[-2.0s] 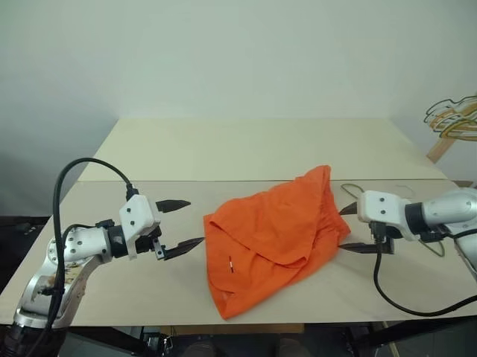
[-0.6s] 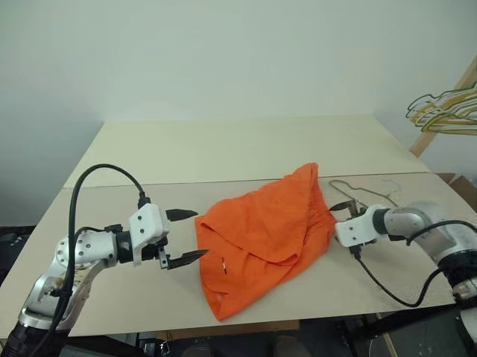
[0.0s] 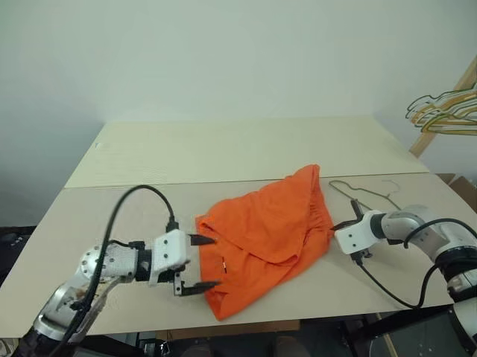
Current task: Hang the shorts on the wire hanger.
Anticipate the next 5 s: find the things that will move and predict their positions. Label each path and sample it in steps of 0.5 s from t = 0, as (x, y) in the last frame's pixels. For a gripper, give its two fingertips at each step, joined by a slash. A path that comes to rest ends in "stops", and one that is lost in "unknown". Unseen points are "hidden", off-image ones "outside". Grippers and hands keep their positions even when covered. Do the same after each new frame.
orange shorts: (263, 237) (265, 237) (265, 237) (265, 237) (260, 238) (250, 190) (242, 114) (235, 211) (240, 234) (239, 242) (240, 244)
green wire hanger: (379, 205) (379, 205) (379, 205) (376, 205) (377, 205) (377, 205) (372, 203) (364, 201) (376, 203) stops
left gripper: (216, 241)/(221, 283) (230, 280)/(223, 325) (233, 295)/(231, 313) (231, 302)/(228, 309) (210, 292)/(209, 296) (176, 205)/(177, 209) (168, 91)/(170, 95) (194, 254)/(192, 260) (187, 309)/(184, 321) (180, 297)/(170, 340) (182, 238)/(188, 287)
right gripper: (331, 228)/(333, 234) (330, 231)/(332, 235) (330, 233)/(332, 237) (330, 234)/(332, 238) (327, 241)/(329, 246) (325, 193)/(324, 198) (322, 102)/(321, 107) (301, 219)/(303, 224) (321, 246)/(327, 256) (324, 241)/(342, 270) (349, 194)/(338, 218)

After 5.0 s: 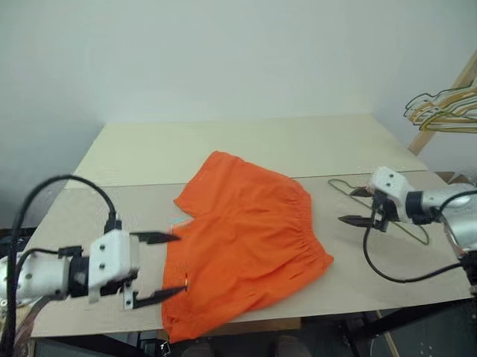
orange shorts: (240, 244) (240, 244) (229, 239) (235, 235) (240, 231) (240, 231) (240, 231) (240, 231) (238, 238) (233, 241) (232, 242)
green wire hanger: (379, 204) (380, 204) (371, 184) (380, 181) (388, 179) (384, 181) (380, 187) (378, 197) (373, 143) (350, 97) (314, 102)
left gripper: (182, 238)/(188, 287) (226, 178)/(240, 215) (244, 185)/(256, 220) (242, 196)/(257, 230) (241, 206)/(259, 239) (240, 208)/(257, 242) (242, 211)/(259, 245) (244, 208)/(261, 242) (241, 171)/(264, 200) (247, 132)/(277, 157) (254, 127)/(278, 147)
right gripper: (349, 194)/(338, 218) (373, 175)/(361, 181) (394, 178)/(376, 196) (376, 173)/(360, 188) (362, 169)/(347, 180) (350, 181)/(344, 187) (346, 188)/(342, 193) (354, 187)/(352, 190) (355, 131)/(351, 143) (330, 89)/(325, 104) (294, 96)/(290, 105)

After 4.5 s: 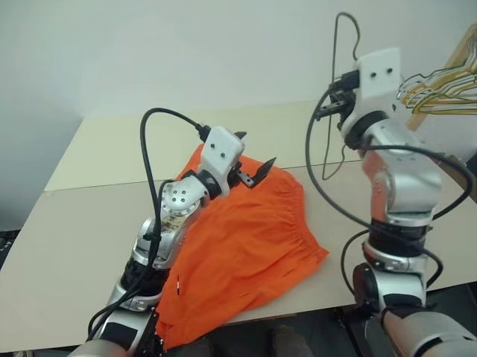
green wire hanger: (350, 97) (314, 102) (278, 106) (256, 99) (232, 91) (224, 99) (215, 94) (213, 93) (211, 101) (271, 86) (353, 210)
left gripper: (247, 132)/(277, 157) (254, 127)/(278, 147) (261, 121)/(279, 136) (247, 120)/(253, 125) (228, 116)/(231, 119) (220, 138)/(223, 142) (215, 136)/(218, 140) (217, 135)/(220, 139) (213, 133)/(216, 137) (213, 184)/(230, 201) (227, 206)/(238, 241)
right gripper: (330, 89)/(325, 104) (294, 96)/(290, 105) (257, 102)/(255, 106) (266, 103)/(257, 112) (280, 104)/(262, 118) (285, 183)/(284, 209) (257, 191)/(257, 209) (244, 195)/(243, 208) (243, 199)/(241, 203) (273, 181)/(272, 184) (365, 262)/(364, 266)

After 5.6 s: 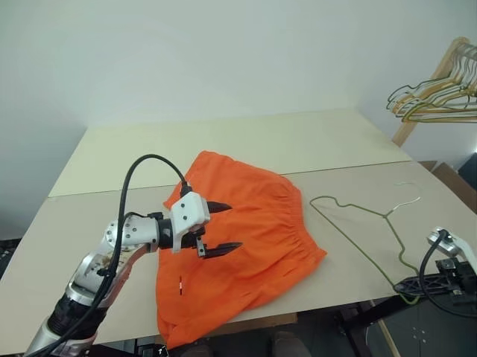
orange shorts: (233, 246) (236, 245) (225, 247) (211, 249) (204, 247) (203, 245) (202, 245) (197, 245) (191, 246) (185, 243) (187, 238)
green wire hanger: (370, 238) (356, 240) (343, 241) (326, 244) (315, 240) (312, 233) (315, 233) (306, 237) (297, 236) (291, 231) (296, 218)
left gripper: (233, 208)/(243, 243) (231, 213)/(241, 248) (233, 215)/(243, 251) (234, 217)/(243, 254) (234, 219)/(242, 255) (233, 220)/(242, 256) (235, 221)/(243, 257) (235, 223)/(243, 259) (236, 224)/(243, 259) stops
right gripper: (395, 286)/(394, 289) (383, 287)/(382, 291) (374, 288)/(373, 292) (360, 289)/(358, 293) (346, 283)/(345, 287) (340, 274)/(339, 278) (344, 276)/(344, 279) (337, 278)/(337, 282) (331, 277)/(330, 280) (324, 272)/(323, 276) (318, 258)/(316, 261)

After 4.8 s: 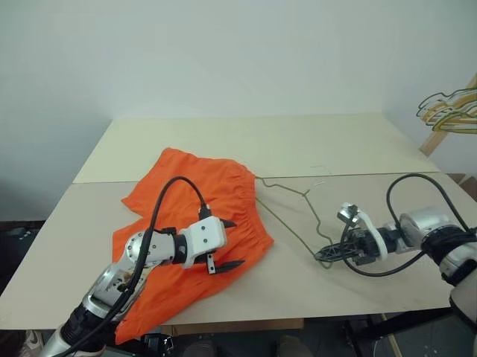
orange shorts: (188, 237) (184, 239) (174, 244) (171, 245) (171, 245) (175, 242) (181, 238) (187, 234) (176, 243) (168, 249) (168, 251)
green wire hanger: (294, 214) (296, 224) (286, 235) (277, 231) (264, 221) (260, 208) (260, 192) (259, 177) (252, 180) (247, 183) (242, 188)
left gripper: (238, 225)/(245, 261) (238, 227)/(246, 263) (238, 228)/(245, 263) (238, 230)/(245, 265) (239, 230)/(246, 266) (234, 213)/(244, 249) (225, 185)/(238, 220) (216, 156)/(232, 191) (213, 112)/(218, 150) (219, 149)/(213, 177) (205, 165)/(209, 176)
right gripper: (315, 254)/(314, 258) (321, 263)/(319, 267) (322, 275)/(322, 279) (310, 269)/(309, 273) (293, 258)/(293, 262) (285, 247)/(284, 251) (282, 237)/(281, 240) (279, 226)/(279, 230) (278, 224)/(277, 227) stops

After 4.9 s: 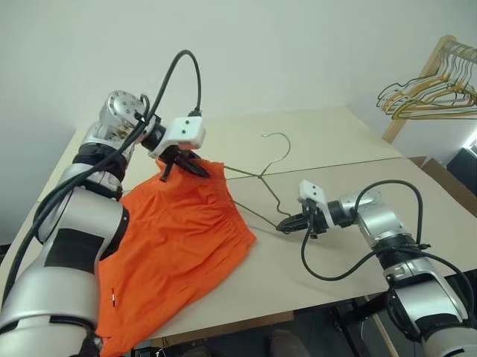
orange shorts: (168, 251) (166, 250) (168, 242) (171, 241) (180, 240) (197, 238) (215, 236) (225, 240) (242, 234) (256, 224) (256, 223)
green wire hanger: (244, 187) (236, 190) (236, 168) (239, 166) (240, 164) (238, 160) (235, 157) (232, 169) (239, 172) (249, 167) (251, 165)
left gripper: (206, 165)/(210, 177) (200, 164)/(203, 173) (198, 144)/(202, 153) (201, 142)/(206, 151) (201, 142)/(205, 150) (195, 143)/(200, 150) (190, 145)/(194, 151) (187, 155)/(191, 161) (196, 159)/(200, 165) (207, 165)/(210, 170) (203, 159)/(213, 170)
right gripper: (277, 226)/(276, 230) (272, 210)/(270, 222) (306, 225)/(299, 237) (256, 233)/(253, 239) (246, 232)/(244, 235) (267, 225)/(265, 228) (288, 218)/(286, 221) (299, 215)/(298, 218) (309, 195)/(307, 198) (310, 169)/(308, 175) (307, 167)/(303, 179)

